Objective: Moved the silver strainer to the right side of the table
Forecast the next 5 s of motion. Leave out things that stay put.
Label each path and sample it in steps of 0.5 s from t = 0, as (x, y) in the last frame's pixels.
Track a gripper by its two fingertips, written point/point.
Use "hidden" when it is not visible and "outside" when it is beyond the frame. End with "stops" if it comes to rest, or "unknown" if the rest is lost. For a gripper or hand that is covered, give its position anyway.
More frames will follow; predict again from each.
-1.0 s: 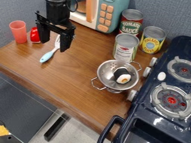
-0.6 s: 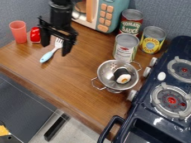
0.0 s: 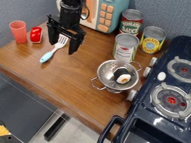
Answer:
silver strainer: (117, 76) (117, 76) (117, 76) (117, 76) (117, 76) (117, 76) (117, 76) (117, 76) (113, 76) (107, 71) (92, 57)
black and white sushi roll: (122, 76) (122, 76) (122, 76) (122, 76) (122, 76) (122, 76) (122, 76) (122, 76) (119, 77) (112, 72) (97, 60)
black robot gripper: (53, 44)/(71, 54) (59, 46)/(76, 56) (65, 48)/(83, 58) (72, 51)/(90, 60) (79, 53)/(97, 63) (81, 57)/(99, 67) (85, 63)/(101, 71) (89, 67)/(101, 75) (94, 70)/(98, 72) (89, 63)/(92, 65) (75, 50)/(78, 51)

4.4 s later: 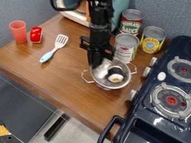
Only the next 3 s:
silver strainer: (110, 74) (95, 60) (80, 45) (73, 40) (72, 41) (69, 41) (68, 41)
black and white sushi roll: (115, 75) (100, 62) (85, 50) (78, 44) (78, 42) (75, 42) (74, 42)
black robot gripper: (91, 66)/(94, 68) (77, 53)/(81, 54) (63, 40)/(67, 41) (57, 37)/(60, 37) (55, 40)/(58, 40) (48, 36)/(59, 38) (44, 30)/(62, 33)

